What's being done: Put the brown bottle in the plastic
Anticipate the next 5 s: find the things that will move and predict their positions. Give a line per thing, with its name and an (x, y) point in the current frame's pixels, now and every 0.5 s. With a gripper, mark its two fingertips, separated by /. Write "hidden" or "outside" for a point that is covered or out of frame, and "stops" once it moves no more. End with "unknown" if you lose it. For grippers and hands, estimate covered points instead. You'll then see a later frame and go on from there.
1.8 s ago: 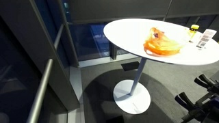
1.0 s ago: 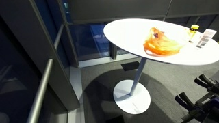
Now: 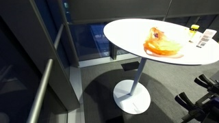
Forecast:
gripper: outside outside outside outside outside (208, 5)/(196, 7) (201, 14)/(190, 15) (199, 21)/(188, 22) (198, 25)/(187, 26) (197, 28)/(188, 29) (195, 29)/(190, 29)

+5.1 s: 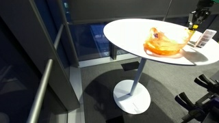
brown bottle with yellow cap: (191, 34) (190, 25) (189, 17) (187, 13) (187, 12) (181, 15) (178, 20) (173, 25) (169, 28) (165, 31) (163, 33)
gripper: (195, 29)/(190, 29) (195, 20)/(190, 21) (196, 11)/(191, 11) (194, 5)/(189, 6) (194, 5)/(189, 6) (187, 7)/(183, 8) (184, 12)/(180, 13) (179, 18)/(175, 20) (174, 22)/(171, 23) (170, 23)/(167, 25) (167, 25)/(164, 26)

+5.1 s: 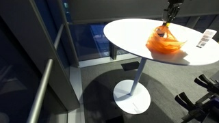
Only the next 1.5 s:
gripper: (167, 25)/(164, 27) (167, 27)/(163, 28) (169, 21)/(162, 23) (177, 12)/(169, 14)

